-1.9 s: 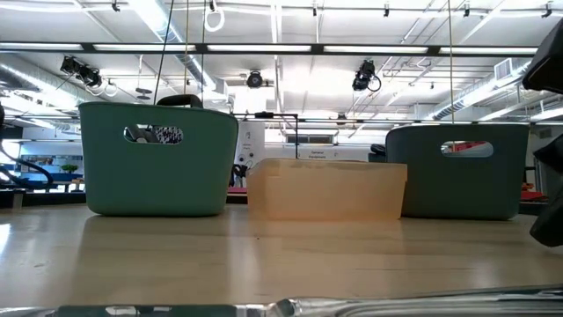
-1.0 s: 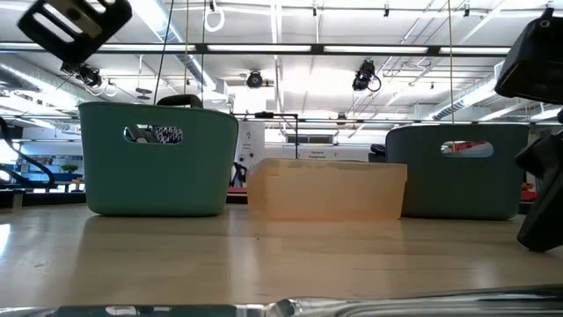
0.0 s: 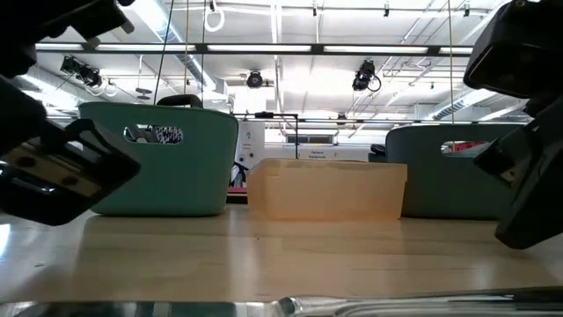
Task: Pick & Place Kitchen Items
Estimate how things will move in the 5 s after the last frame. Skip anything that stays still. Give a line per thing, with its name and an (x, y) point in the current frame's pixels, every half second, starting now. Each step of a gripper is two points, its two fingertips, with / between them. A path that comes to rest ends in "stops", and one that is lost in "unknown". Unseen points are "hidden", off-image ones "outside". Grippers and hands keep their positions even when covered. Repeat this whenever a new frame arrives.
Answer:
silver table knife: (295, 308) (295, 302) (295, 296) (291, 294) (289, 293) (289, 292) (289, 292) (290, 291) (295, 289) (299, 287) (304, 287)
robot's left gripper: outside outside outside (3, 284)/(1, 284) (35, 278)/(33, 279) (41, 280)/(40, 280) (41, 281)/(40, 282) (52, 274)/(51, 274) (80, 236)/(79, 236) (25, 257)/(24, 257) (26, 250)/(25, 251)
robot's right gripper: (517, 238)/(516, 239) (531, 223)/(529, 223) (551, 219)/(550, 219) outside/(561, 221) outside outside outside outside outside outside outside

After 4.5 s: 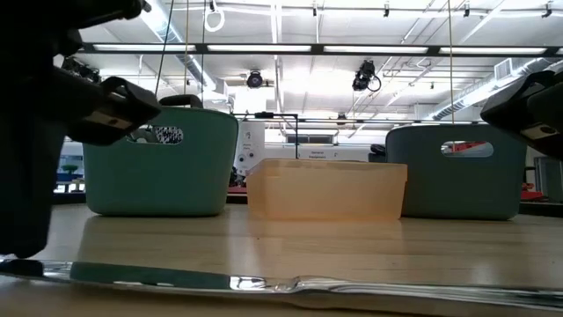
silver table knife: (299, 287) (304, 287) (309, 287) (312, 286) (315, 286) (330, 259) (349, 187) (332, 116) (316, 45) (296, 9) (293, 58)
robot's left gripper: (25, 257)/(24, 257) (26, 250)/(25, 251) (34, 273)/(33, 273) (35, 276)/(34, 276) outside (79, 280)/(70, 284) (111, 179)/(108, 180) (82, 93)/(81, 93) outside outside (160, 21)/(160, 21)
robot's right gripper: outside outside outside outside outside outside outside/(546, 170) (486, 55)/(476, 62) (376, 9)/(374, 19) (347, 39)/(346, 45) (342, 75)/(343, 79)

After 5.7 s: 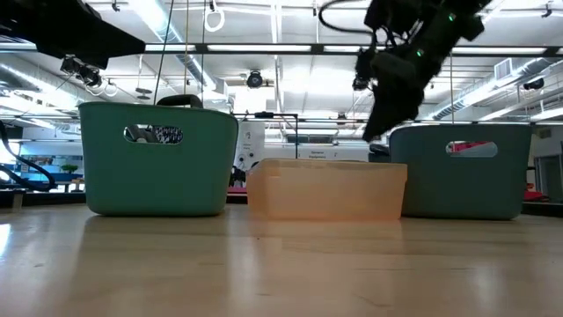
silver table knife: (323, 144) (326, 147) (322, 154) (304, 166) hidden hidden hidden hidden hidden hidden hidden
translucent orange bin: (326, 190) (326, 190) (326, 190) (323, 190) (316, 189) stops
robot's left gripper: (144, 45)/(144, 45) (144, 45)/(143, 45) (143, 43)/(143, 43) (141, 42)/(141, 42) (141, 41)/(141, 40) (140, 40)/(140, 40) (150, 8)/(149, 7) outside outside outside outside
robot's right gripper: (365, 140)/(367, 143) (380, 106)/(382, 109) (362, 138)/(365, 139) (335, 158)/(340, 159) (334, 202)/(339, 201) (333, 203)/(339, 201) (334, 121)/(339, 121) outside outside outside outside

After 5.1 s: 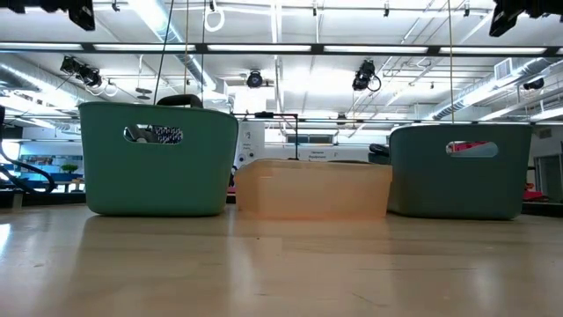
robot's left gripper: outside (134, 10)/(134, 10) (138, 33)/(138, 33) (143, 56)/(143, 56) (143, 73)/(143, 73) stops
robot's right gripper: outside (454, 10)/(454, 10) (444, 36)/(444, 36) (435, 57)/(435, 58) (431, 80)/(430, 80) stops

